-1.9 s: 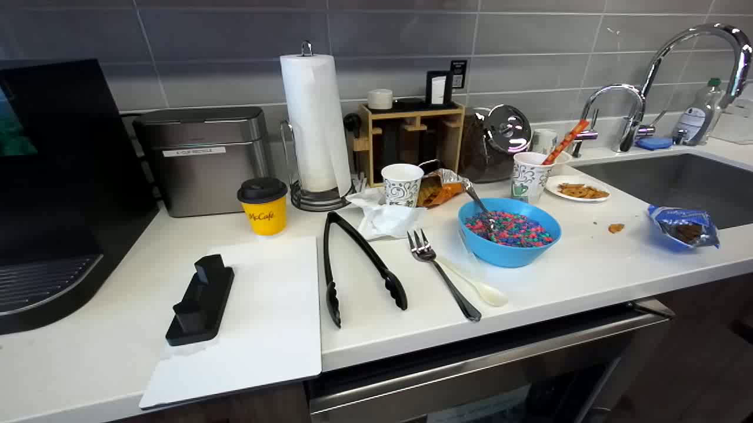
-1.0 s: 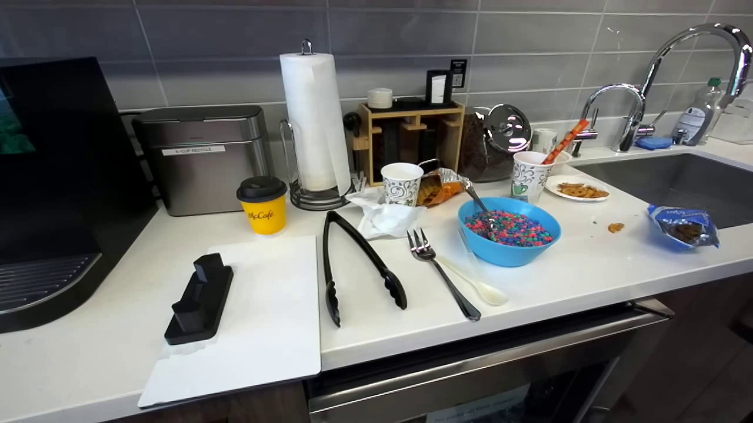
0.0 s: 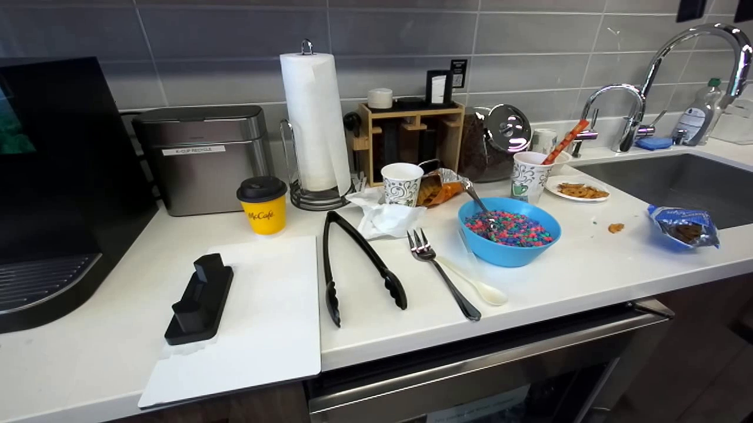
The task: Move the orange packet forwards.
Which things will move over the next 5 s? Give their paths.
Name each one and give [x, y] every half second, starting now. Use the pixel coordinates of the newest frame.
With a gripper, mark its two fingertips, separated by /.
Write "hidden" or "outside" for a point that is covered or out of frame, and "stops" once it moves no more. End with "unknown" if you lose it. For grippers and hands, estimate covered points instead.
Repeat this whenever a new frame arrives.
gripper: [743, 22]/[690, 23] [674, 46]/[621, 44] [674, 47]/[618, 44] [643, 115]/[564, 115] [555, 160]/[491, 145] [498, 149]/[458, 130] [458, 165]/[423, 145] [453, 165]/[419, 145] [456, 163]/[425, 144] [457, 171]/[426, 153] [454, 176]/[425, 160]

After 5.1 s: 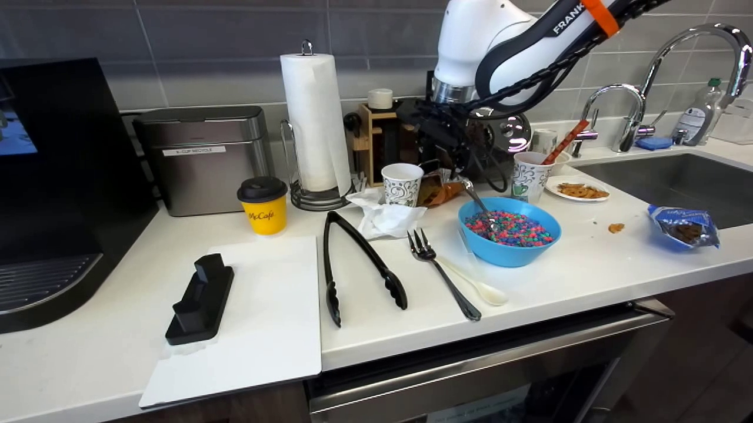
orange snack packet: [439, 188] [440, 187] [442, 180] [453, 172] [470, 164] [486, 157] [519, 143] [567, 131] [598, 155] [618, 198] [611, 236]
patterned paper cup: [531, 177] [531, 177] [531, 177] [531, 177] [531, 177] [531, 177] [538, 176] [551, 177] stops
thin red-orange stick wrapper: [561, 147] [561, 147] [561, 147] [561, 147] [561, 147] [561, 147] [574, 151] [591, 178] [596, 189] stops
gripper: [452, 177]/[425, 161] [440, 176]/[430, 170] [435, 167]/[435, 167] [452, 131]/[452, 131] [483, 100]/[483, 100] [493, 124]/[492, 124] [519, 128]/[518, 128] [579, 99]/[579, 99] [609, 119]/[609, 119] [625, 172]/[624, 172] [617, 208]/[612, 205]

